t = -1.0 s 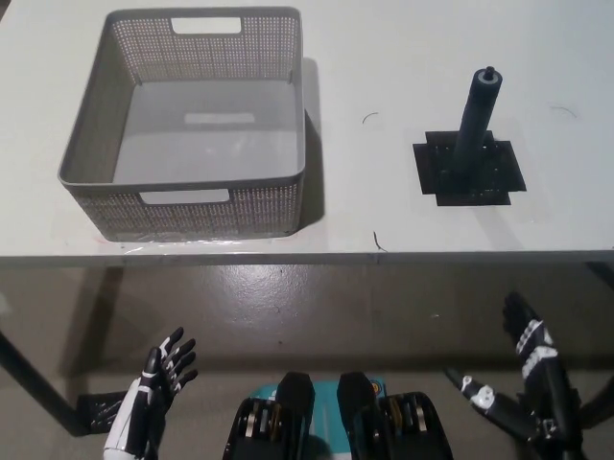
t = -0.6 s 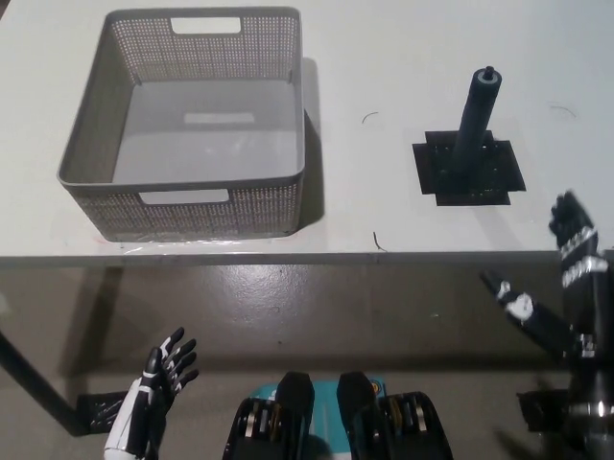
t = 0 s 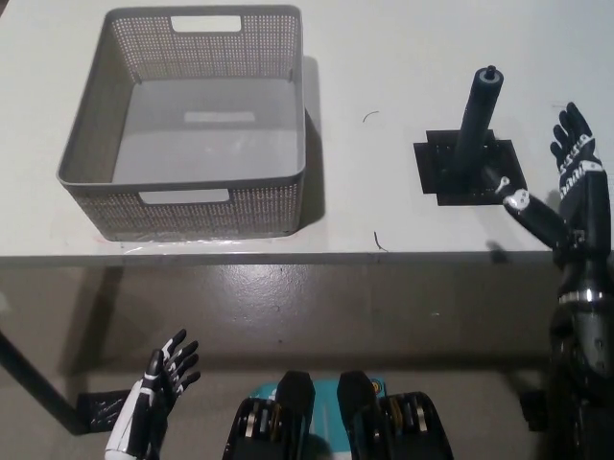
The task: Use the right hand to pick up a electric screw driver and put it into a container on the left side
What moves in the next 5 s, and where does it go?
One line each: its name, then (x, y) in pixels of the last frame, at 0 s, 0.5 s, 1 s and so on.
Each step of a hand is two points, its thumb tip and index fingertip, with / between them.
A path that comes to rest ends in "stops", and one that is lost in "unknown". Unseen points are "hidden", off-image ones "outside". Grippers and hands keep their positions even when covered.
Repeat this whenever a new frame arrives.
black electric screwdriver: (476, 122) (476, 122) (476, 122) (476, 122) (476, 122) (476, 122) (481, 123) (497, 131) (495, 120) (447, 52) (360, 10)
left robot hand: (157, 351)/(184, 331) (159, 352)/(186, 332) (160, 352)/(187, 332) (161, 351)/(188, 331) (161, 350)/(188, 329) (162, 349)/(188, 329) (162, 347)/(188, 326) (163, 338)/(190, 317) stops
right robot hand: (485, 168)/(571, 103) (475, 161)/(541, 125) (478, 158)/(531, 137) (468, 148)/(518, 123) (454, 136)/(504, 108) (438, 122)/(494, 105) (437, 114)/(487, 101) (470, 111)/(479, 82) (470, 95)/(488, 62) (455, 57)/(471, 17) outside

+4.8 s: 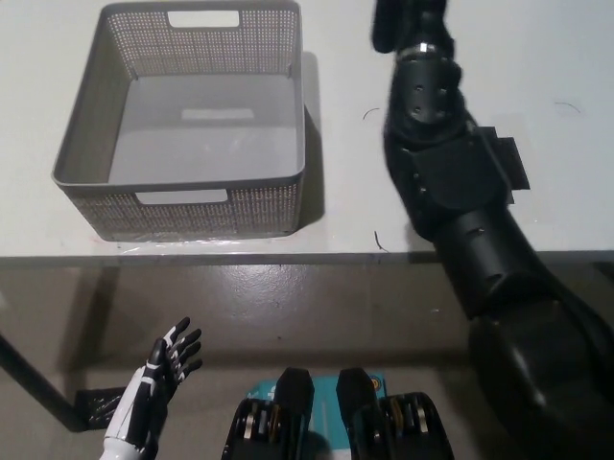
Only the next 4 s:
black electric screwdriver: (395, 0) (307, 24) (232, 55) (236, 101) (253, 122) (250, 131) (254, 133) (265, 131) (265, 131)
left robot hand: (160, 339)/(187, 319) (163, 338)/(189, 316) (165, 336)/(190, 314) (172, 333)/(197, 311) (180, 329)/(205, 307) (184, 328)/(208, 306) (185, 329)/(209, 308) (184, 333)/(208, 314) (183, 336)/(207, 318)
right robot hand: outside outside (196, 21)/(192, 9) (207, 75)/(207, 53) (214, 86)/(242, 49) (199, 77)/(249, 22) (253, 45)/(328, 6) (382, 65)/(469, 24) (482, 140)/(561, 60)

